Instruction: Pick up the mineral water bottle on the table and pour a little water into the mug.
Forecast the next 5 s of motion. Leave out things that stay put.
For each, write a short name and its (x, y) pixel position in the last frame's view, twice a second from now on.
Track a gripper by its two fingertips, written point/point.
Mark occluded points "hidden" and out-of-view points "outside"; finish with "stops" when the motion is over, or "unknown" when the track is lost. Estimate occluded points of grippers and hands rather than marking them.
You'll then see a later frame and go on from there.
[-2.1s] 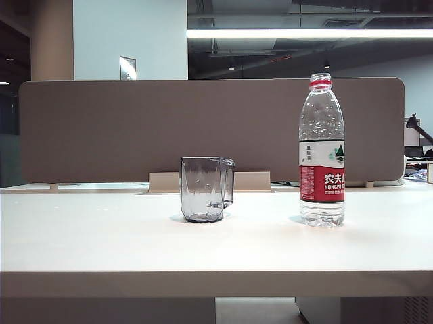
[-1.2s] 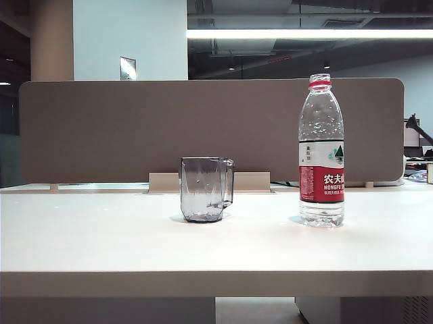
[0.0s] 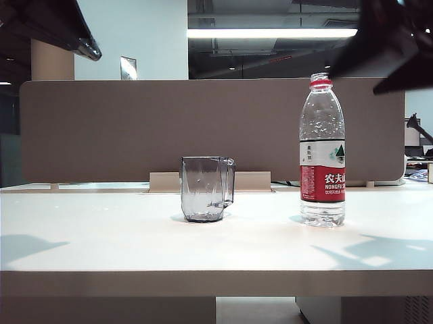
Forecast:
clear water bottle with red label: (322, 151) (322, 151) (322, 151) (322, 151) (319, 151) (319, 151) (319, 151) (315, 147) (293, 133) (271, 118) (270, 105)
robot's left gripper: (99, 57)/(99, 57) (98, 58)/(98, 58) (98, 58)/(98, 58) (97, 59)/(97, 59) (99, 56)/(99, 56) (101, 53)/(101, 53) (101, 53)/(101, 53) (101, 53)/(101, 53) (101, 53)/(101, 53) (105, 47)/(105, 47) (105, 46)/(105, 46)
robot's right gripper: (328, 69)/(373, 84) (328, 111)/(373, 114) (316, 135)/(359, 136) (303, 145)/(344, 145) (295, 166)/(335, 165) (288, 159)/(327, 158) (294, 157)/(320, 156) (291, 157)/(317, 154) (272, 140)/(295, 134) (259, 124)/(277, 111) (258, 126)/(270, 107)

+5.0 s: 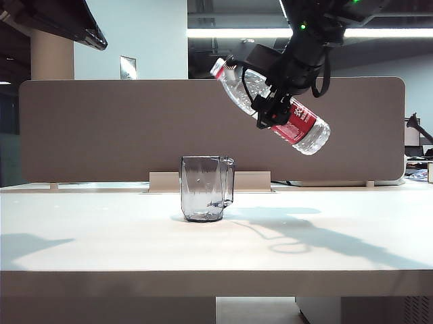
clear water bottle with red label: (270, 105) (265, 101) (263, 95) (266, 103) (276, 109) (272, 107) (275, 109) (274, 108) (269, 107) (264, 107) (290, 94)
robot's right gripper: (258, 126)/(270, 107) (263, 121)/(261, 96) (264, 114)/(257, 89) (260, 118)/(251, 94) (273, 127)/(267, 102) (273, 127)/(267, 103) (278, 128)/(268, 105) (275, 128)/(267, 104) (256, 126)/(270, 107) (244, 130)/(266, 119) (265, 102)/(294, 98)

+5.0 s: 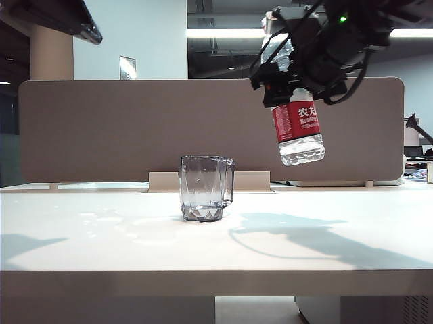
clear water bottle with red label: (290, 94) (303, 96) (309, 107) (307, 110) (310, 129) (318, 147) (300, 150) stops
robot's left gripper: (98, 41)/(98, 41) (88, 30)/(88, 30) (72, 66)/(72, 66) (43, 108)/(43, 108) (41, 114)/(41, 114) (41, 114)/(41, 114) (41, 114)/(41, 114) (41, 114)/(41, 114) (41, 114)/(41, 114) (38, 105)/(38, 105) (3, 32)/(3, 32)
robot's right gripper: (265, 102)/(294, 98) (277, 103)/(304, 103) (284, 118)/(312, 118) (280, 119)/(308, 119) (288, 137)/(316, 136) (290, 155)/(321, 154) (272, 158)/(316, 157) (273, 158)/(315, 157) (289, 137)/(334, 139) (345, 99)/(345, 99) (351, 122)/(351, 123)

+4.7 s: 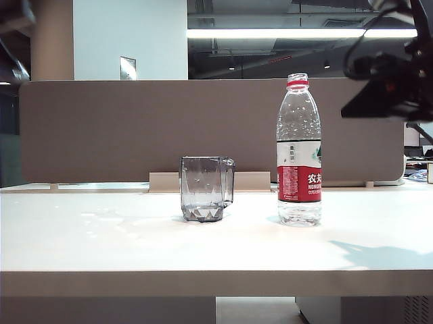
robot's left gripper: (24, 79)/(24, 79) outside outside outside outside outside outside outside outside outside outside
robot's right gripper: (343, 106)/(344, 106) (361, 124)/(362, 124) (361, 148)/(361, 148) (361, 155)/(362, 155) (366, 145)/(367, 146) (423, 40)/(423, 40) outside outside outside outside outside

